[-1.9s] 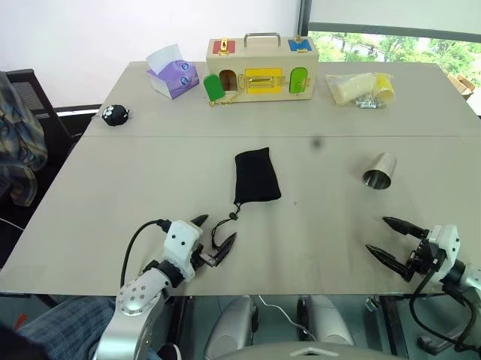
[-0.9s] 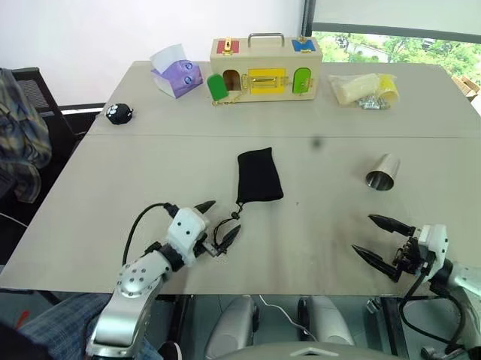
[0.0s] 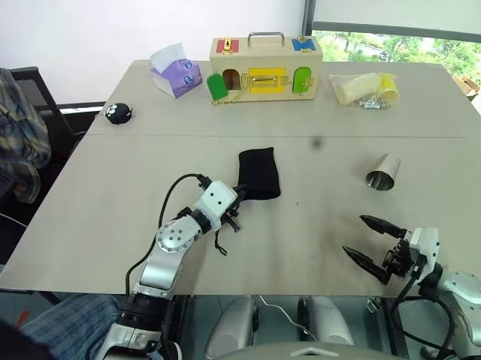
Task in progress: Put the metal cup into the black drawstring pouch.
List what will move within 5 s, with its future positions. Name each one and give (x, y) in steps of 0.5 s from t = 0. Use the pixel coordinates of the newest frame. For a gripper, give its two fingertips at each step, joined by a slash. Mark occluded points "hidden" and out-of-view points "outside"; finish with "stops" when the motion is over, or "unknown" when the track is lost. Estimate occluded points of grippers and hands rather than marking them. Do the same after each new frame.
black drawstring pouch: (259, 175) (264, 160) (270, 156) (277, 153) (279, 153) (276, 153) (275, 155) (274, 157) (273, 159) (266, 162) (262, 159)
metal cup: (383, 173) (390, 170) (396, 166) (340, 148) (303, 161) (295, 157) (288, 159) (281, 160) (281, 161) hidden hidden
left gripper: (246, 186)/(248, 189) (249, 164)/(252, 168) (256, 156)/(259, 160) (262, 150)/(265, 154) (267, 149)/(270, 152) (272, 151)/(275, 155) (275, 152)/(277, 155) (277, 152)/(280, 156) (281, 148)/(283, 151) (278, 139)/(281, 142) (276, 127)/(279, 130)
right gripper: (359, 216)/(342, 246) (393, 177)/(365, 190) (394, 173)/(385, 177) (338, 159)/(333, 163) (306, 171)/(299, 176) (292, 166)/(287, 171) (284, 167)/(279, 172) (275, 168)/(271, 173) (271, 170)/(267, 174) (262, 170)/(258, 176) (256, 164)/(253, 171)

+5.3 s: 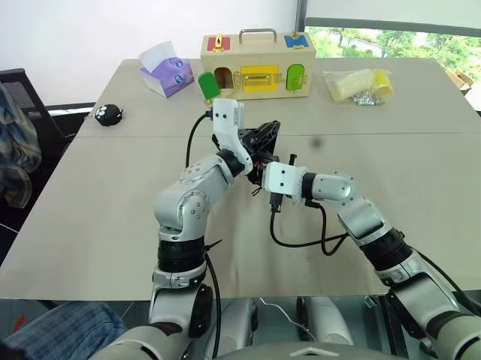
black drawstring pouch: (262, 156) (270, 164) (277, 167) (282, 164) (287, 162) (292, 154) (294, 145) (294, 143) (294, 144) (310, 144) (305, 143)
metal cup: hidden hidden hidden hidden (291, 161) (294, 154) (295, 146) (294, 144) (294, 143) hidden hidden
left gripper: (277, 121)/(280, 124) (285, 124)/(288, 127) (289, 130)/(292, 133) (289, 135)/(292, 139) (289, 141)/(293, 144) (289, 133)/(293, 136) (287, 123)/(291, 126) (287, 120)/(290, 123) (288, 123)/(292, 126) (286, 122)/(297, 125) (294, 96)/(314, 104)
right gripper: (255, 159)/(251, 165) (264, 160)/(256, 176) (279, 158)/(269, 179) (298, 152)/(287, 173) (316, 146)/(305, 167) (319, 165)/(306, 181) (305, 178)/(291, 190) (293, 167)/(282, 174) (309, 142)/(306, 146) (342, 63)/(339, 69) (331, 27)/(327, 35)

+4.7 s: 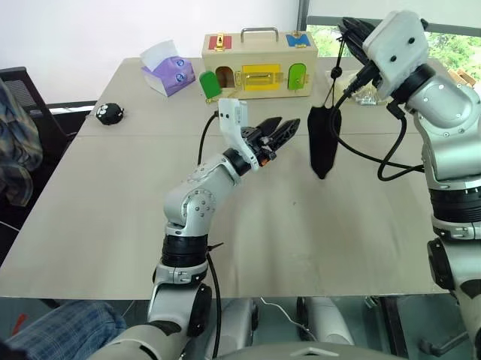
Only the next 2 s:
black drawstring pouch: (324, 140) (292, 145) (295, 147) (307, 144) (328, 149)
left gripper: (282, 117)/(300, 119) (301, 83)/(324, 94) (315, 79)/(325, 85) (320, 105)/(326, 110) (294, 118)/(308, 134)
right gripper: (343, 19)/(339, 26) (322, 33)/(319, 40) (312, 41)/(309, 48) outside (359, 44)/(345, 53)

